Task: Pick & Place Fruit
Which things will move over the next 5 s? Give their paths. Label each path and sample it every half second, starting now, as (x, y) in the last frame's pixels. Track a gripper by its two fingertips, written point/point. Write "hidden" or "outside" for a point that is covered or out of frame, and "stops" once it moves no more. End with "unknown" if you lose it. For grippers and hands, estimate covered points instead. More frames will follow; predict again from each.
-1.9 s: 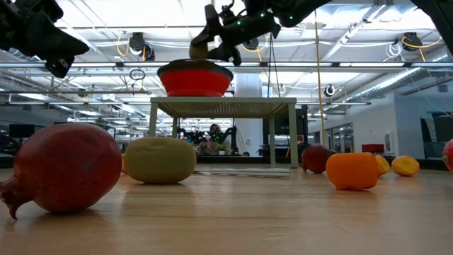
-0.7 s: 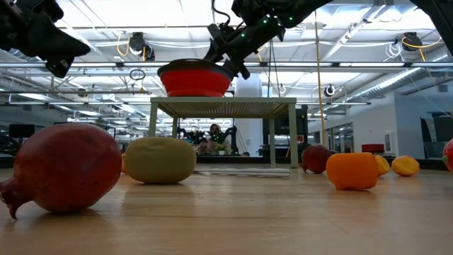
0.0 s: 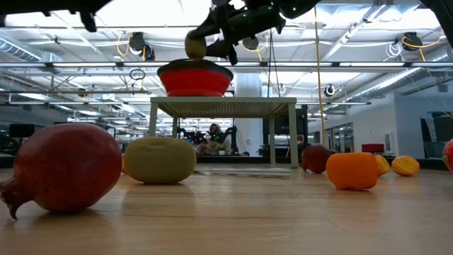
brown kiwi: (195, 45) (193, 25) (192, 22) (192, 20) (191, 16) (190, 14) (190, 15) (189, 18) (183, 23) (178, 28) (188, 35)
robot's left gripper: outside outside (183, 10)/(189, 11) (183, 17)/(189, 21) (190, 19)/(196, 16) (192, 18)/(198, 14) (194, 19)/(197, 16) (193, 21)/(197, 18) (182, 22)/(187, 22) (179, 32)/(184, 30) (188, 40)/(194, 39)
robot's right gripper: (190, 33)/(196, 48) (188, 12)/(192, 31) (189, 6)/(190, 26) (189, 6)/(190, 26) outside/(187, 20) outside/(187, 19) outside/(187, 20) (189, 6)/(191, 32) (193, 20)/(197, 44) (201, 15)/(203, 28) (205, 21)/(205, 21)

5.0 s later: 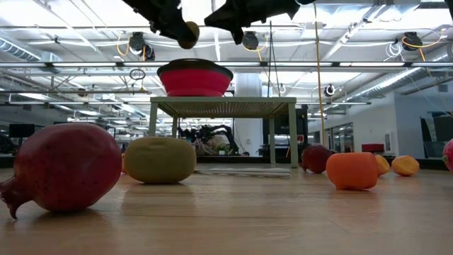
brown kiwi: (188, 35) (193, 47) hidden hidden hidden hidden hidden hidden hidden hidden hidden
robot's left gripper: (188, 40)/(194, 39) (191, 53)/(197, 51) (192, 63)/(199, 60) (192, 81)/(199, 78) (191, 84)/(199, 78) (188, 86)/(199, 78) (190, 75)/(200, 67) (178, 37)/(185, 30) (172, 25)/(174, 23) (161, 11)/(162, 11) (146, 11)/(146, 11)
robot's right gripper: (205, 21)/(205, 21) (233, 20)/(233, 20) (274, 18)/(274, 18) (281, 19)/(281, 19) (281, 18)/(281, 18) (281, 18)/(281, 18) (281, 17)/(281, 17) (281, 16)/(281, 17) (281, 19)/(281, 19) (279, 12)/(279, 12) (293, 4)/(293, 4)

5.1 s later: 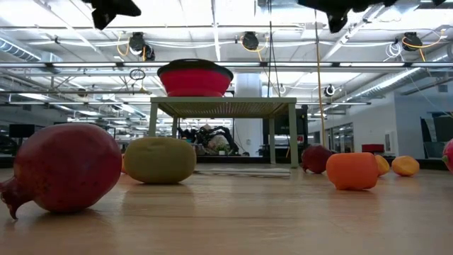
robot's left gripper: (141, 13)/(141, 13) (124, 15)/(124, 15) (111, 21)/(110, 21) (99, 24)/(99, 24) (91, 19)/(90, 17) (89, 24)/(87, 22) (89, 25)/(87, 23) (83, 12)/(81, 10) (91, 17)/(89, 15) (97, 30)/(95, 28) (85, 21)/(83, 19)
robot's right gripper: outside outside (378, 3)/(378, 3) outside outside outside outside outside outside outside outside

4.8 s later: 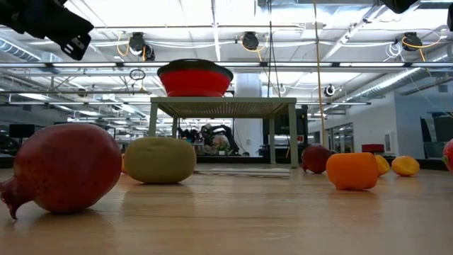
red and yellow mango: hidden hidden hidden (452, 155) (452, 155) (451, 155) (450, 155) (397, 88) (319, 26) (277, 4) (262, 2)
robot's left gripper: (92, 28)/(90, 26) (74, 15)/(72, 14) (84, 37)/(82, 36) (84, 37)/(82, 36) (83, 40)/(82, 38) (83, 40)/(82, 38) (83, 40)/(82, 38) (84, 40)/(82, 39) (86, 49)/(85, 47) (91, 47)/(89, 46) (91, 46)/(90, 45)
robot's right gripper: outside outside outside outside outside outside outside (414, 98)/(414, 125) (284, 6)/(287, 37) outside/(260, 2) outside/(256, 11)

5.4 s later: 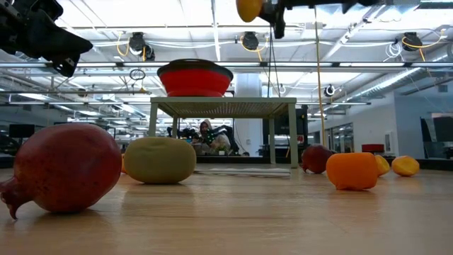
red and yellow mango: (249, 4) (227, 8) (220, 12) (214, 16) (207, 19) (199, 43) (199, 57) (202, 64) (203, 66) (205, 68) hidden
robot's right gripper: outside/(238, 6) outside/(217, 7) (208, 9)/(211, 12) (204, 10)/(208, 12) (197, 13)/(202, 22) (187, 37)/(193, 47) (192, 54)/(198, 64) (198, 65)/(206, 74) (198, 65)/(207, 75) (197, 64)/(206, 75) (195, 59)/(205, 70)

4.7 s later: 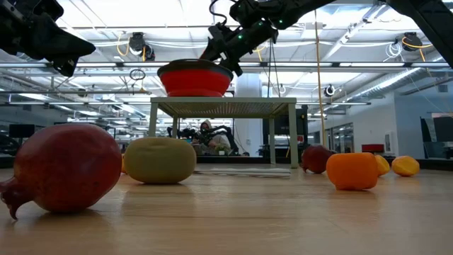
robot's left gripper: (94, 49)/(93, 48) (94, 49)/(93, 48) (94, 47)/(93, 46) (97, 17)/(96, 15) outside (108, 6)/(106, 4) outside outside outside outside (192, 38)/(192, 35)
robot's right gripper: (196, 63)/(206, 74) (197, 54)/(206, 64) (205, 29)/(205, 30) (245, 10)/(245, 10) (295, 6)/(295, 6) (323, 11)/(323, 11) (333, 16)/(333, 16) (339, 16)/(339, 16) (342, 24)/(342, 24) (348, 25)/(348, 25) (348, 32)/(348, 32)

